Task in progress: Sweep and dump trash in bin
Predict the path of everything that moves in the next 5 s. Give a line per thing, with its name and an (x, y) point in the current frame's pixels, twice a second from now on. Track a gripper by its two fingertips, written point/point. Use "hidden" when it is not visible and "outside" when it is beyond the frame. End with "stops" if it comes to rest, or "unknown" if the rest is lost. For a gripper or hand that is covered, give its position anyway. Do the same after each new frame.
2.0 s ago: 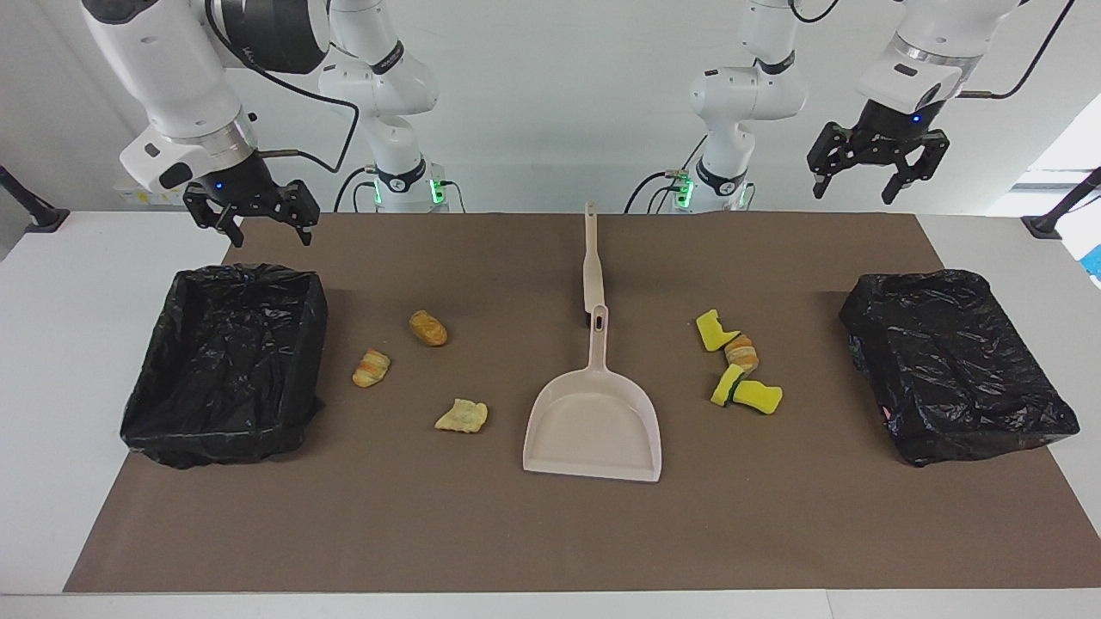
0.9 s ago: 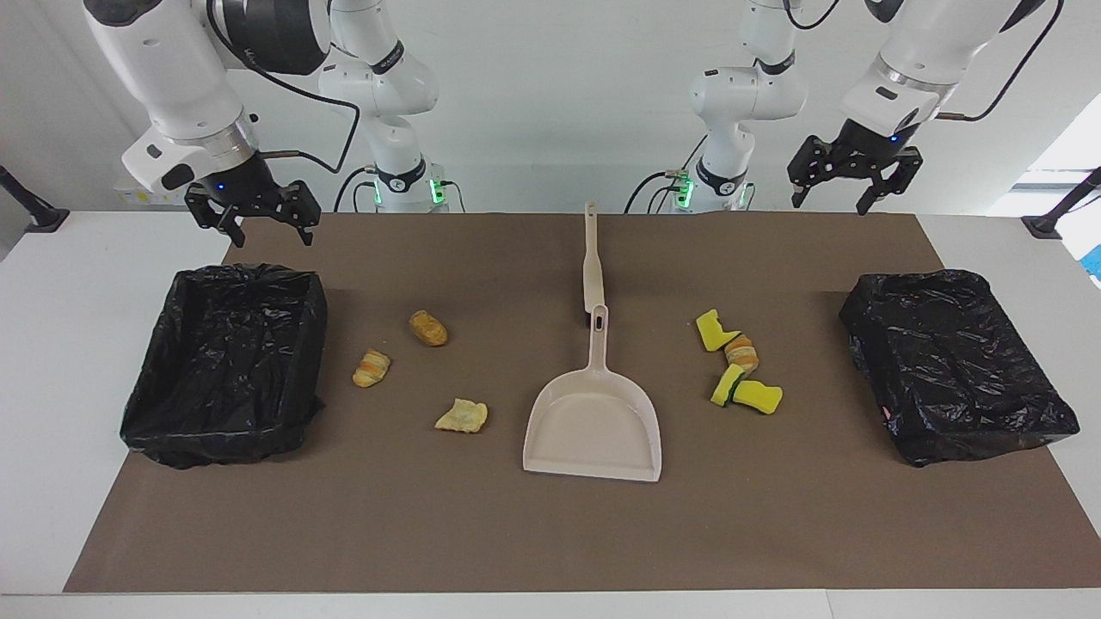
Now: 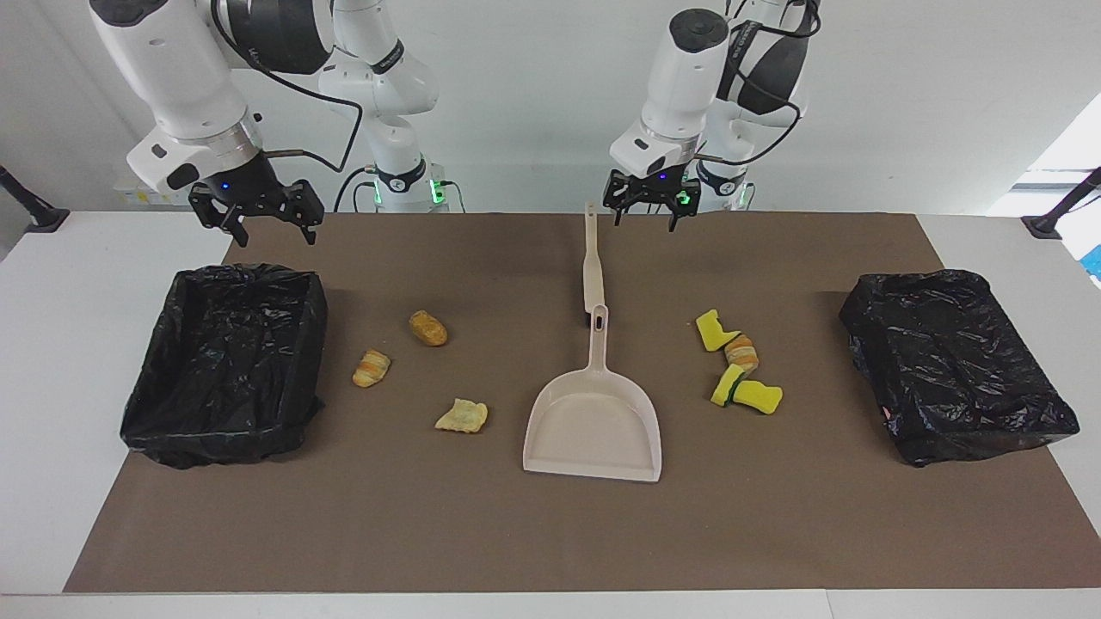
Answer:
beige hand brush: (592, 268) (592, 268) (592, 268) (592, 268) (608, 268) (681, 263) (787, 303) (861, 359) (848, 378) stops
robot's left gripper: (619, 223)/(669, 228) (575, 237)/(617, 241) (570, 240)/(610, 244) (579, 245)/(602, 246) (599, 243)/(610, 243) (668, 228)/(681, 228) (775, 268)/(788, 269) (854, 323)/(869, 326) (846, 342)/(861, 346) stops
robot's right gripper: (247, 242)/(310, 241) (250, 242)/(313, 240) (252, 241)/(314, 239) (254, 239)/(315, 237) (256, 240)/(317, 238) (311, 254)/(370, 252) (407, 285)/(463, 284) (496, 315)/(550, 318) (558, 337)/(608, 341) (587, 341)/(625, 341) (586, 344)/(617, 345)

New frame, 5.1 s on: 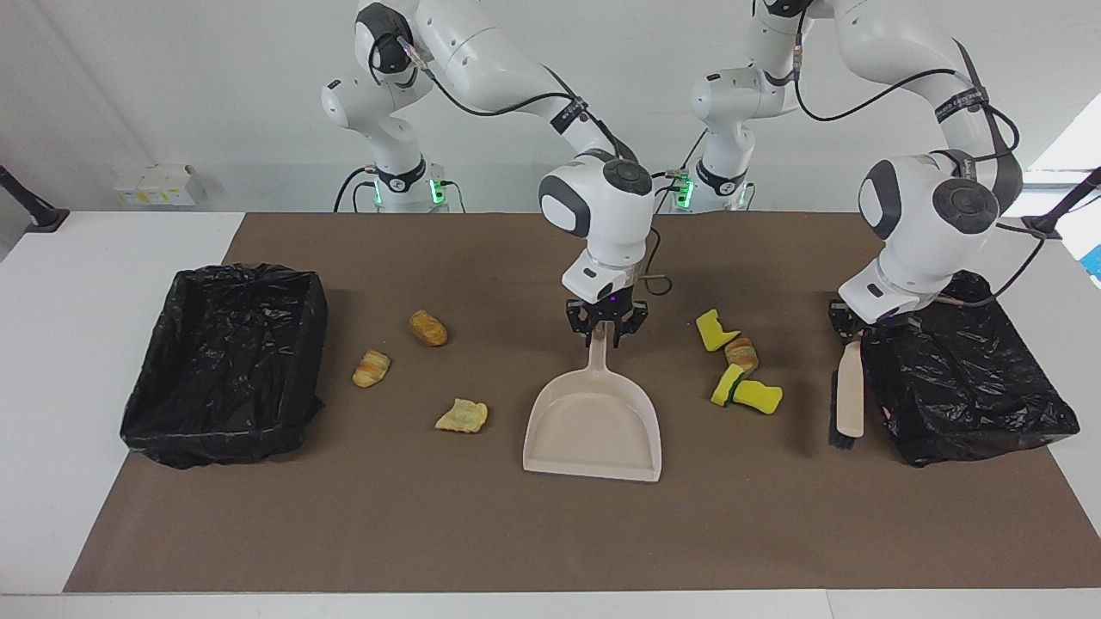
beige hand brush: (848, 378) (848, 378) (850, 378) (832, 377) (798, 365) (739, 347) (703, 342) (676, 335) (671, 318) (722, 267) (697, 280)
beige dustpan: (594, 411) (594, 411) (578, 389) (565, 364) (563, 361) (553, 350) (559, 351) (564, 351) (564, 351) (571, 342) (576, 330)
yellow-green sponge piece: (714, 330) (714, 330) (714, 330) (714, 330) (714, 330) (688, 316) (678, 309) stops
striped croissant piece: (741, 352) (741, 352) (741, 352) (741, 352) (741, 352) (705, 343) (678, 337) (658, 336) stops
yellow-green sponge piece: (728, 383) (728, 383) (728, 383) (728, 383) (728, 383) (681, 385) (645, 388) (604, 387) (573, 376) (580, 369) (587, 356)
yellow sponge piece: (757, 395) (757, 395) (757, 395) (757, 395) (757, 395) (711, 386) (675, 383) (637, 381) (608, 378) (614, 369) (621, 352)
robot's left gripper: (846, 342)/(861, 346) (846, 342)/(860, 346) (841, 342)/(856, 345) (824, 342)/(838, 344) (786, 337)/(799, 338) (725, 318)/(737, 318) (704, 314)/(716, 314) (656, 309)/(668, 311) (665, 287)/(677, 288) (704, 235)/(716, 232) (681, 254)/(692, 253)
robot's right gripper: (588, 345)/(615, 346) (585, 344)/(602, 344) (548, 317)/(565, 314) (505, 302)/(520, 293) (495, 324)/(504, 311) (490, 328)/(493, 313) (502, 337)/(504, 323) (506, 338)/(508, 324) (507, 338)/(508, 324) (514, 334)/(514, 320) (519, 327)/(518, 313)

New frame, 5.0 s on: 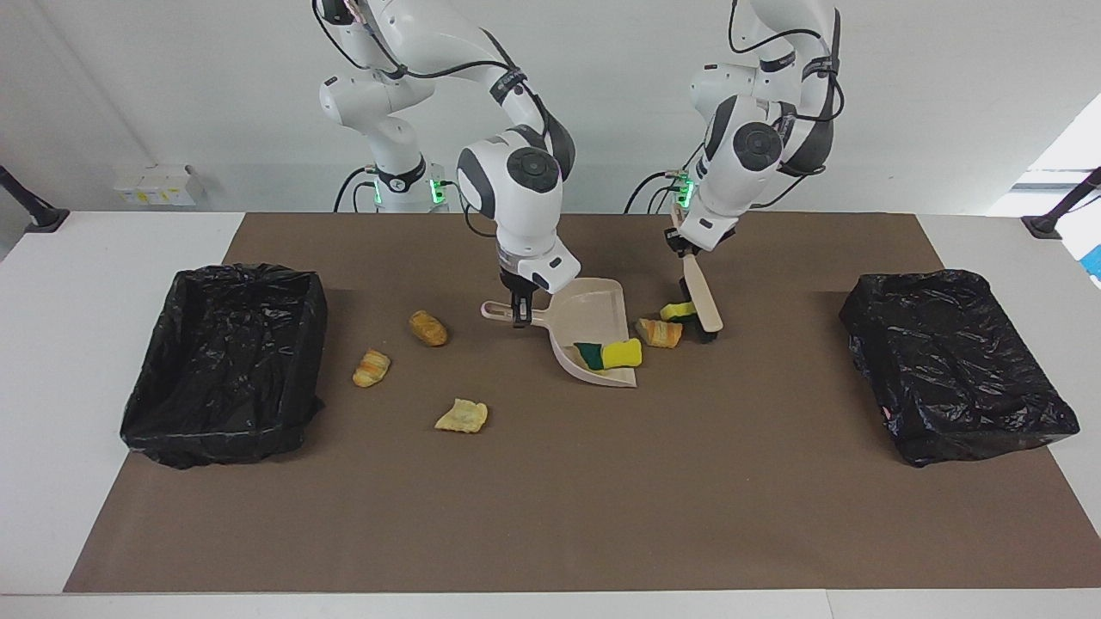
beige hand brush: (697, 280) (651, 288) (631, 290) (639, 292) (660, 295) (688, 297) (658, 288) (626, 276) (632, 281) (645, 282) (663, 279)
beige dustpan: (576, 330) (576, 330) (576, 330) (576, 330) (576, 330) (576, 330) (576, 330) (576, 330) (570, 330) (564, 332) (552, 336)
yellow-green sponge piece: (680, 311) (630, 306) (605, 302) (616, 311) (630, 318) (636, 318) (635, 318) (605, 306) (602, 312) (598, 315) (590, 319)
striped croissant piece: (659, 332) (622, 327) (598, 320) (607, 323) (614, 326) (614, 325) (614, 325) (586, 309) (577, 309) (572, 311) (564, 314)
yellow-green sponge piece: (587, 356) (576, 351) (569, 347) (570, 349) (571, 351) (571, 351) (571, 351) (573, 352) (567, 354) (560, 356) (546, 359)
yellow sponge piece: (621, 352) (602, 347) (584, 339) (585, 336) (588, 335) (588, 335) (588, 335) (573, 329) (567, 331) (560, 333) (547, 335)
robot's left gripper: (681, 254)/(692, 253) (646, 265)/(657, 267) (614, 258)/(625, 260) (630, 264)/(641, 264) (630, 260)/(641, 260) (670, 266)/(681, 265) (653, 259)/(664, 260) (621, 242)/(632, 244) (623, 253)/(634, 253) (623, 256)/(634, 257) (647, 246)/(659, 246)
robot's right gripper: (519, 327)/(518, 313) (519, 327)/(518, 313) (518, 327)/(518, 313) (518, 327)/(517, 313) (518, 327)/(517, 313) (518, 327)/(517, 313) (518, 327)/(517, 313) (518, 327)/(517, 313) (510, 331)/(510, 318) (510, 330)/(509, 317) (492, 331)/(493, 317)

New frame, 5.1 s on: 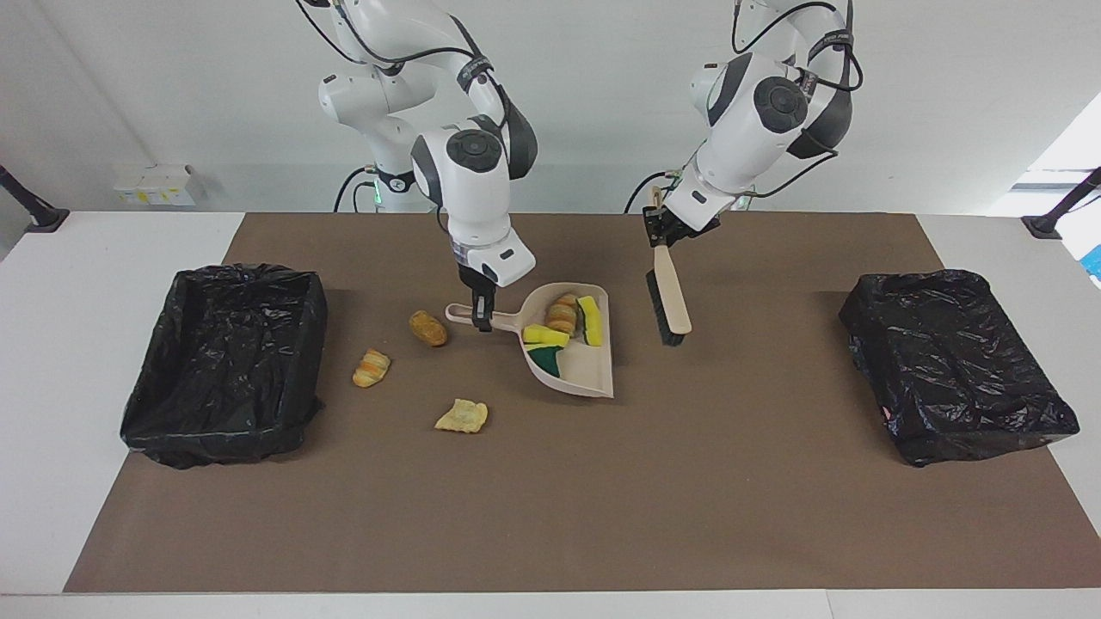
beige hand brush: (666, 279) (641, 273) (607, 269) (596, 274) stops
beige dustpan: (550, 337) (490, 336) (402, 344) (286, 334) (197, 318) (160, 317) (144, 306) (127, 282) (121, 272) (122, 267) (137, 265)
yellow-green sponge piece: (588, 320) (532, 318) (447, 325) (337, 318) (253, 308) (232, 321) (253, 355) (260, 365) stops
striped croissant piece: (563, 315) (505, 313) (421, 320) (311, 312) (227, 300) (208, 304) (242, 329) (253, 335) stops
yellow-green sponge piece: (544, 359) (480, 361) (384, 370) (260, 360) (172, 344) (165, 354) (174, 355) (160, 336) (156, 328) (161, 326) (185, 330)
yellow sponge piece: (545, 335) (485, 335) (395, 342) (279, 333) (190, 315) (168, 319) (192, 324) (216, 316) stops
robot's left gripper: (652, 244)/(664, 244) (636, 237)/(648, 238) (593, 240)/(605, 241) (585, 251)/(596, 251) (586, 252)/(597, 252) (582, 253)/(603, 253) (586, 261)/(614, 260) (647, 271)/(679, 269) (715, 278)/(748, 277) (770, 275)/(803, 276) (804, 255)/(855, 257)
robot's right gripper: (487, 331)/(489, 317) (419, 328)/(422, 314) (320, 334)/(325, 319) (206, 322)/(215, 308) (100, 291)/(110, 276) (57, 284)/(67, 269) (55, 275)/(64, 258) (21, 231)/(31, 214) (25, 228)/(33, 210) (28, 225)/(35, 206) (59, 220)/(66, 202)

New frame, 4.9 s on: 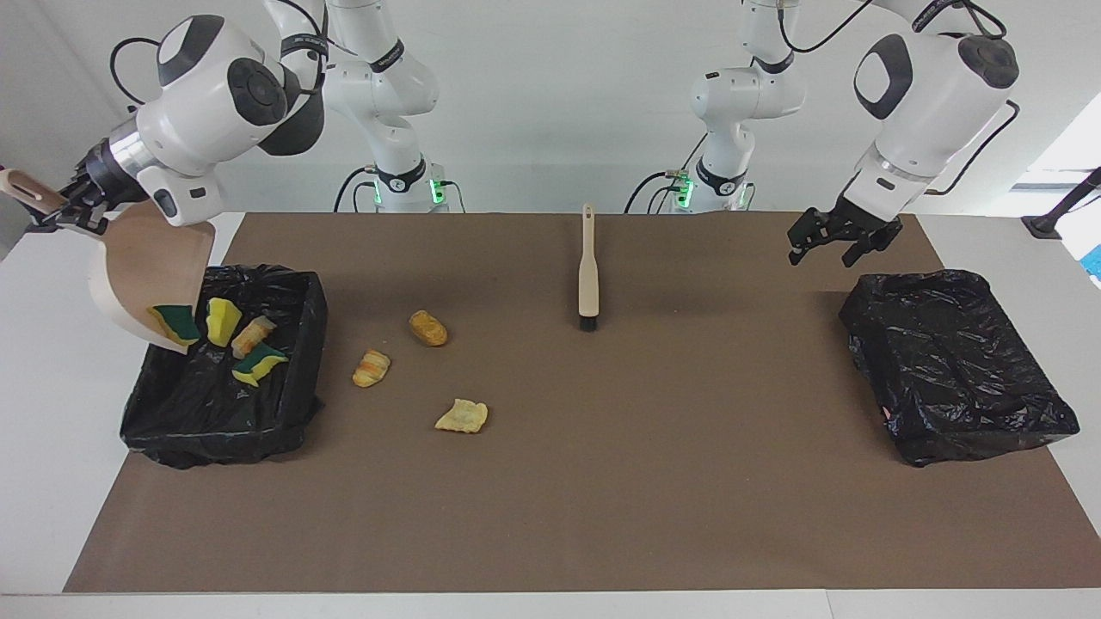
beige dustpan: (134, 265) (142, 266) (188, 280) (277, 303) (346, 335) (417, 366) (517, 381) (568, 390) (587, 404) stops
yellow-green sponge piece: (175, 323) (208, 348) (218, 356) stops
robot's left gripper: (796, 261)/(845, 263) (824, 234)/(878, 237) (836, 234)/(892, 237) (834, 212)/(891, 211) (834, 212)/(890, 210) (835, 213)/(891, 211) (835, 213)/(891, 211) (835, 214)/(891, 212) (833, 216)/(890, 214) (833, 226)/(892, 225) (775, 278)/(834, 283)
robot's right gripper: (53, 222)/(60, 203) (51, 218)/(58, 200) (111, 238)/(118, 222) (201, 265)/(210, 251) (262, 279)/(277, 268) (360, 297)/(378, 290) (489, 307)/(507, 304) (579, 323)/(595, 322) (575, 339)/(609, 340) (556, 311)/(608, 314) (557, 251)/(606, 257)

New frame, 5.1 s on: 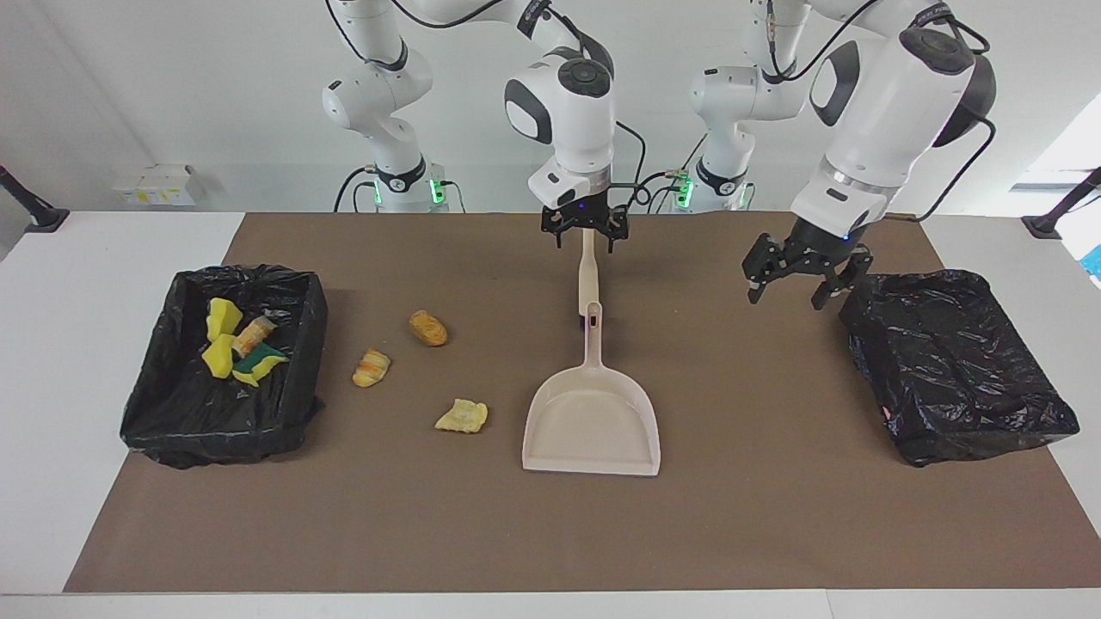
beige hand brush: (588, 273) (588, 273) (588, 273) (588, 273) (583, 272) (527, 264) (453, 281) (379, 307) (363, 322) (402, 322) (435, 315)
beige dustpan: (592, 407) (592, 407) (592, 407) (592, 407) (592, 407) (595, 412) (642, 388) (677, 360) (679, 352) (672, 354) (636, 358)
brown bread roll: (428, 327) (428, 327) (428, 327) (428, 327) (428, 327) (428, 327) (428, 327) (428, 327) (431, 327) (436, 327) (459, 325)
striped croissant piece: (372, 366) (372, 366) (372, 366) (372, 366) (372, 366) (372, 366) (372, 366) (372, 366) (387, 365) (419, 363) (446, 358)
robot's left gripper: (754, 300)/(812, 305) (639, 342)/(695, 352) (583, 345)/(633, 357) (573, 341)/(621, 348) (574, 338)/(615, 344) (598, 343)/(613, 346) (680, 321)/(695, 330) (747, 303)/(758, 316) (744, 307)/(753, 321) (738, 309)/(747, 322) (687, 316)/(695, 329)
robot's right gripper: (562, 246)/(609, 250) (563, 241)/(605, 245) (568, 238)/(604, 242) (574, 240)/(603, 243) (581, 241)/(593, 242) (535, 229)/(547, 232) (469, 239)/(481, 242) (373, 269)/(386, 271) (349, 289)/(361, 290) (394, 290)/(407, 290) (452, 279)/(464, 281)

